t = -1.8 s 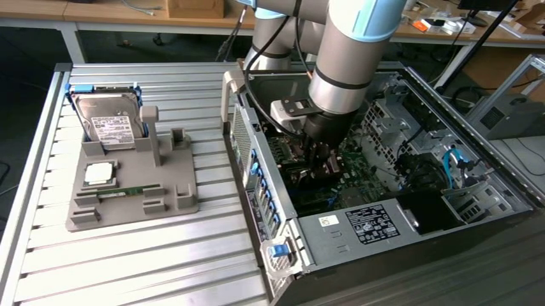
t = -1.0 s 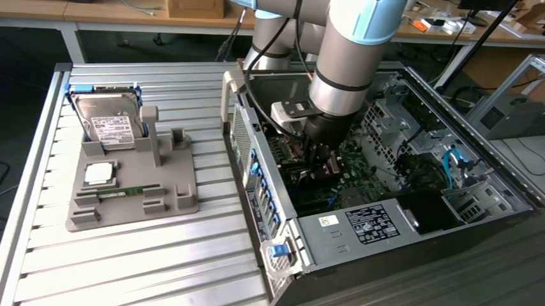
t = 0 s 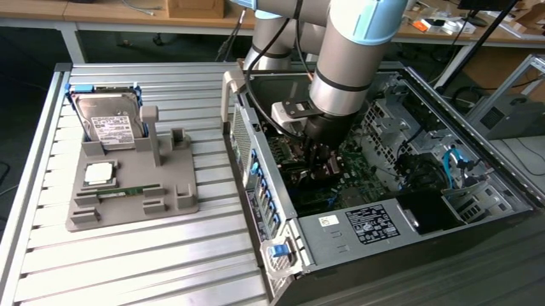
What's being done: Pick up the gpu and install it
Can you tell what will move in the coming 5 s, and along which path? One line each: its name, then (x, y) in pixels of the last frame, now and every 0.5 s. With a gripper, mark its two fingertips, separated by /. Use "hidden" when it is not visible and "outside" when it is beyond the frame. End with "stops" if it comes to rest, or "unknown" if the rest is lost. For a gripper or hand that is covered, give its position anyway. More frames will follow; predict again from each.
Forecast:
gripper: (304, 174)/(308, 181) (303, 171)/(309, 183) (302, 168)/(310, 185) (302, 168)/(310, 185) (303, 165)/(312, 183) (306, 158)/(315, 176) (309, 151)/(319, 169) (313, 143)/(323, 161) (316, 135)/(327, 154) (320, 136)/(326, 145) (326, 140)/(326, 141)

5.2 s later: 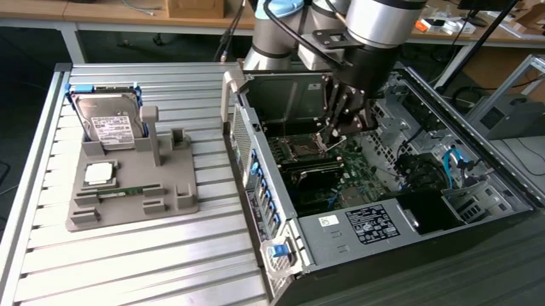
gripper: (330, 140)/(330, 140) (342, 140)/(342, 140) (352, 140)/(352, 140) (361, 140)/(361, 140) (364, 140)/(364, 140) (364, 140)/(364, 140) (364, 140)/(364, 140) (363, 140)/(363, 140) (355, 141)/(356, 142) (346, 143)/(346, 143) (339, 145)/(339, 145)

